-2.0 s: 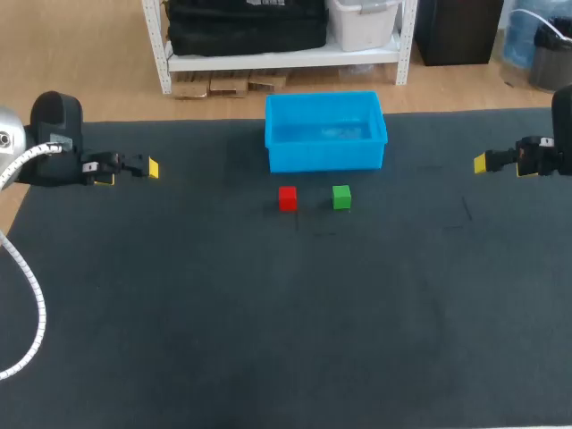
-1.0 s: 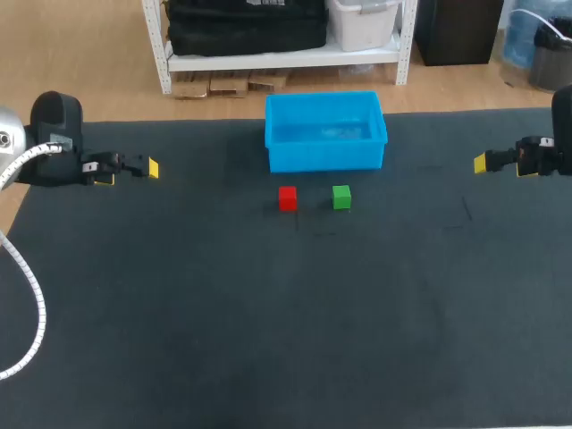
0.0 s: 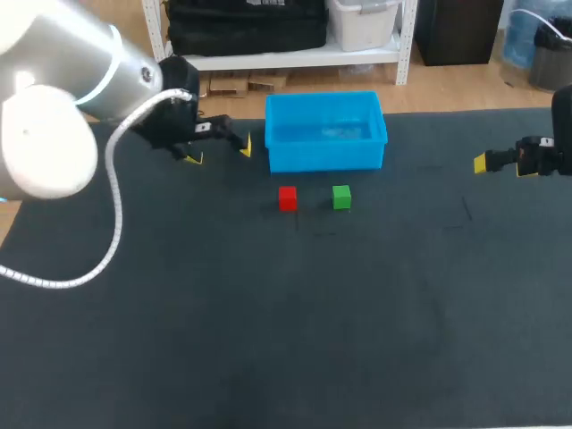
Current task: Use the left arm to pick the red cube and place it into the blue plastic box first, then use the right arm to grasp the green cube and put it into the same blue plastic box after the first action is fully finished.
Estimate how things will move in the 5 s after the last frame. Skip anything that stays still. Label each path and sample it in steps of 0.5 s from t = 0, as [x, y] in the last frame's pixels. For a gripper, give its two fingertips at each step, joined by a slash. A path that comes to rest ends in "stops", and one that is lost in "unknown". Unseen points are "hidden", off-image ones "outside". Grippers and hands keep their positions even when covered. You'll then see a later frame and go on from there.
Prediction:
red cube: [288, 198] [288, 198] [288, 198] [288, 198] [288, 198] [288, 198] [288, 198] [288, 198] [287, 199] [290, 180] [280, 154]
robot's left gripper: [200, 159]/[245, 153] [202, 157]/[248, 152] [228, 162]/[277, 154] [246, 160]/[295, 155] [254, 175]/[303, 170] [259, 193]/[306, 189] [257, 201]/[303, 197] [259, 204]/[305, 201] [276, 202]/[292, 201] [280, 181]/[296, 180] [270, 148]/[287, 147]

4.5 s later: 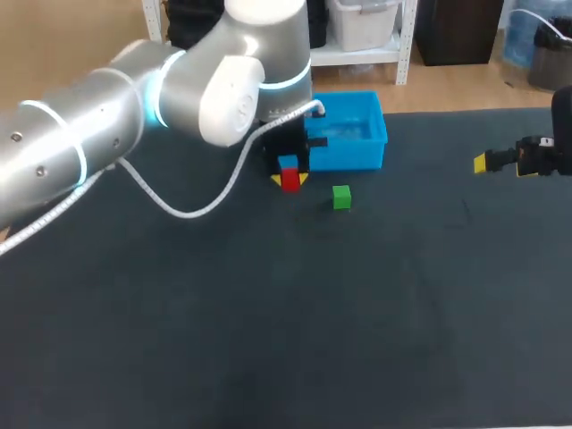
red cube: [290, 180] [280, 154] [270, 128] [265, 131] [266, 128] [275, 115] [285, 102] [296, 100] [301, 108] [302, 115] [305, 135]
robot's left gripper: [280, 181]/[296, 180] [270, 148]/[287, 147] [263, 129]/[280, 131] [252, 129]/[268, 132] [253, 130]/[267, 133] [257, 116]/[271, 120] [276, 99]/[288, 102] [291, 96]/[302, 99] [298, 108]/[309, 110] [297, 116]/[309, 118] [296, 121]/[313, 123]

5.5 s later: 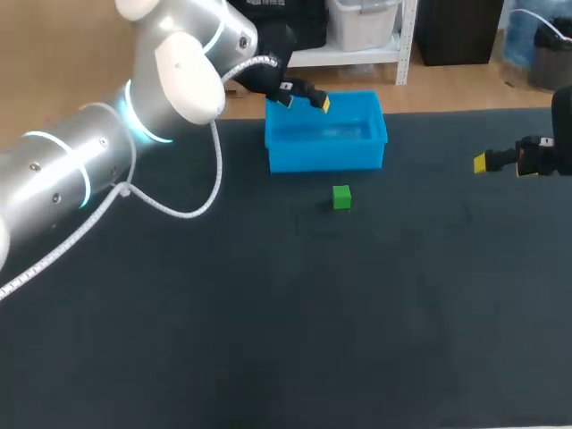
robot's left gripper: [290, 104]/[324, 110] [275, 101]/[311, 106] [243, 131]/[282, 136] [207, 165]/[247, 171] [203, 175]/[241, 182] stops
robot's right gripper: [477, 169]/[517, 172] [477, 169]/[517, 172] [477, 169]/[517, 172] [477, 169]/[517, 172] [477, 169]/[517, 172] [449, 165]/[492, 167] [402, 182]/[449, 176] [387, 182]/[435, 174] [387, 183]/[436, 175] [357, 182]/[408, 177] [329, 186]/[379, 182]

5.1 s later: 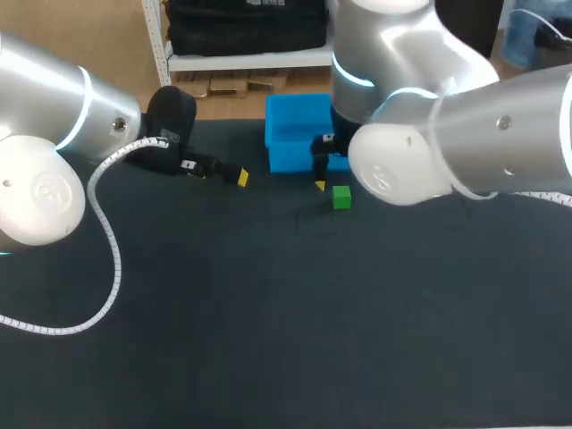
green cube: [341, 198] [341, 198] [341, 198] [341, 198] [341, 198] [342, 197] [348, 191] [353, 167] [361, 139] [364, 131] [366, 126]
robot's right gripper: [326, 188]/[376, 184] [324, 196]/[372, 194] [323, 199]/[370, 196] [321, 199]/[367, 195] [322, 200]/[367, 195] [331, 200]/[358, 197] [339, 195]/[355, 194] [343, 167]/[360, 167] [352, 143]/[369, 143] [348, 122]/[366, 123] [355, 128]/[372, 128]

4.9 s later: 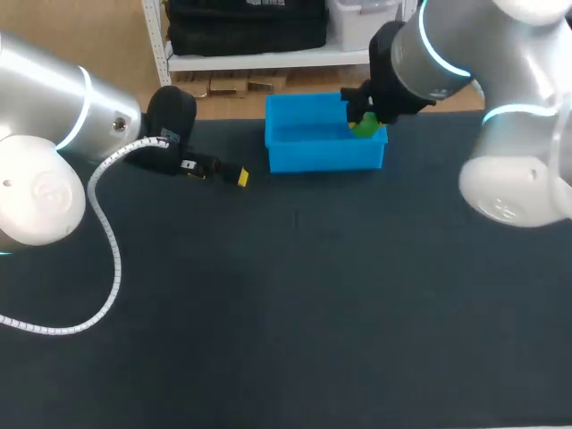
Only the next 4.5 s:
green cube: [366, 125] [367, 131] [367, 131] [352, 124] [337, 116] [333, 115] [334, 119] hidden hidden [336, 144]
robot's right gripper: [354, 125]/[372, 126] [355, 130]/[373, 131] [356, 130]/[373, 131] [340, 124]/[356, 125] [328, 114]/[343, 115] [323, 112]/[339, 113] [325, 121]/[340, 122] [326, 123]/[341, 123] [309, 108]/[351, 108] [314, 108]/[357, 110]

